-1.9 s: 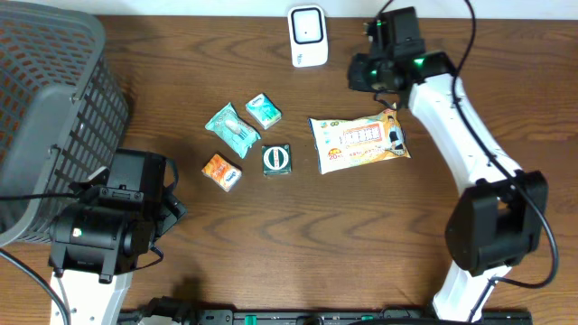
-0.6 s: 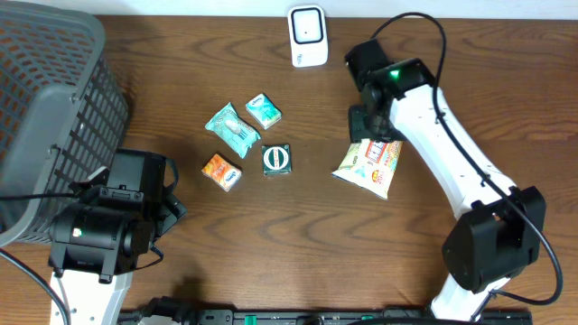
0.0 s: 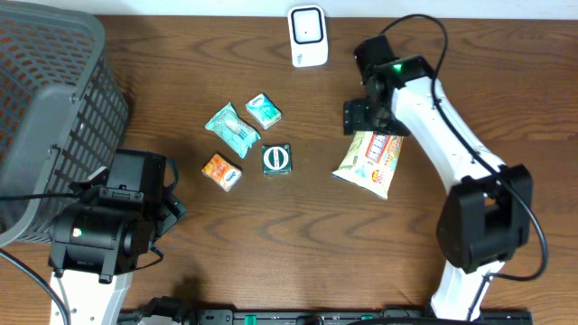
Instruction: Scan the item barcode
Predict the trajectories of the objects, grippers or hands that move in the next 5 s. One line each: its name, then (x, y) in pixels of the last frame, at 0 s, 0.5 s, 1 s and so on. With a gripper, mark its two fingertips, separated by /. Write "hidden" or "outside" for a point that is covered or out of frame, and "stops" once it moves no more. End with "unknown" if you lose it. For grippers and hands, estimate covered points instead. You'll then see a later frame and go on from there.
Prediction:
large cream printed packet: (374, 150) (375, 149) (372, 143) (353, 125) (318, 127) (338, 144) (350, 152) (350, 152) (350, 152) (355, 155) (361, 158)
robot's right gripper: (349, 130)/(387, 131) (347, 150)/(387, 148) (365, 155)/(375, 154) (350, 133)/(350, 133) (313, 133)/(313, 133) (340, 153)/(346, 156) (385, 148)/(402, 156) (354, 142)/(375, 142) (345, 142)/(354, 141) (350, 156)/(358, 154) (362, 147)/(385, 142)

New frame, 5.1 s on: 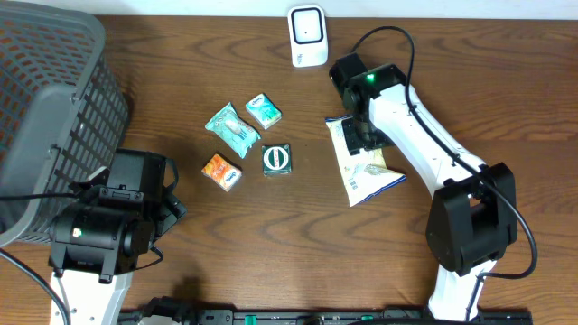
large cream printed packet: (362, 158) (359, 158) (340, 159) (343, 162) (346, 166) (348, 168) (349, 168) (350, 168) (350, 168) (350, 168) (346, 163)
robot's right gripper: (360, 149)/(385, 143) (336, 175)/(360, 170) (320, 170)/(347, 167) (332, 182)/(349, 178) (347, 204)/(370, 198) (349, 155)/(359, 152) (349, 152)/(359, 150) (326, 136)/(335, 135) (356, 142)/(369, 141) (346, 174)/(359, 171) (347, 195)/(365, 192)

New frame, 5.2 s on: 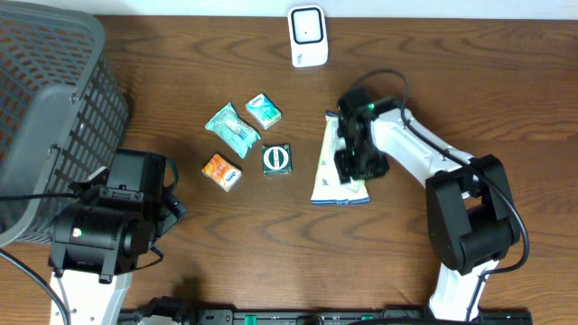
robot's right gripper: (341, 182)/(361, 178) (345, 163)/(366, 158) (351, 159)/(381, 158) (345, 156)/(380, 162) (355, 140)/(389, 149) (367, 133)/(405, 139) (384, 132)/(422, 139) (384, 136)/(422, 142) (367, 135)/(398, 142) (331, 141)/(361, 146) (336, 146)/(336, 146)

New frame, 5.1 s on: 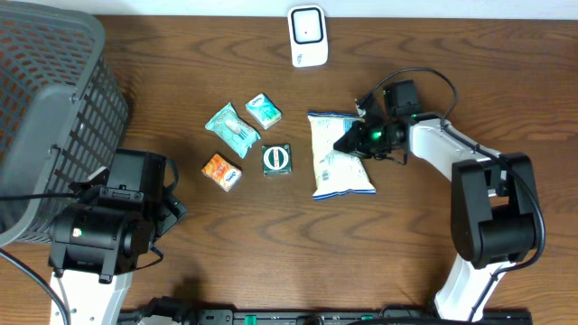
large cream printed packet: (340, 154) (337, 108) (339, 78) (357, 107) (351, 124) (343, 141) (331, 157) (325, 164) (327, 160) stops
robot's right gripper: (336, 147)/(336, 147) (338, 64)/(338, 64) (331, 64)/(331, 64) (371, 94)/(371, 94) (380, 115)/(380, 115) (310, 151)/(333, 139) (345, 104)/(379, 99) (312, 154)/(331, 149) (324, 151)/(324, 151) (319, 124)/(343, 118) (319, 167)/(343, 157)

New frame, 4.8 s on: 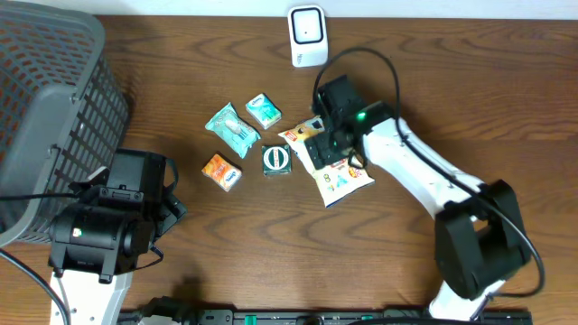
large cream printed packet: (327, 160) (325, 153) (305, 79) (305, 23) (305, 23) (372, 26) (482, 52) (522, 104) stops
robot's right gripper: (313, 155)/(347, 141) (329, 158)/(329, 158) (315, 82)/(315, 82) (301, 14)/(301, 14) (310, 22)/(310, 22) (385, 3)/(385, 3) (498, 59)/(498, 59) (541, 105)/(554, 107) (439, 57)/(467, 62) (292, 87)/(318, 77) (254, 116)/(269, 107)

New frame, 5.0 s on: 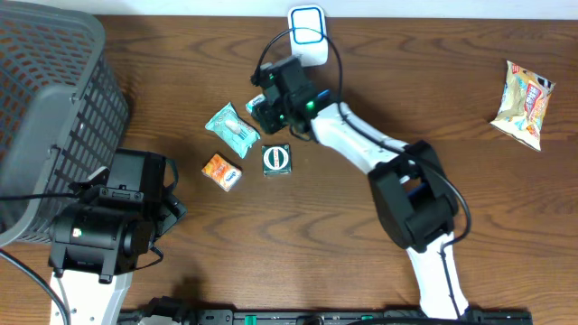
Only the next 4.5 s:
small teal and white tissue pack: (263, 111) (275, 115) (315, 135) (314, 138) (314, 141) (313, 144) (312, 144) (312, 144) (315, 144) (328, 155)
robot's right gripper: (254, 116)/(269, 107) (282, 118)/(283, 118) (315, 133)/(315, 133) (326, 133)/(330, 132) (307, 143)/(328, 132) (300, 143)/(320, 130) (303, 150)/(318, 140) (313, 148)/(314, 148) (314, 143)/(314, 143) (329, 164)/(330, 164)

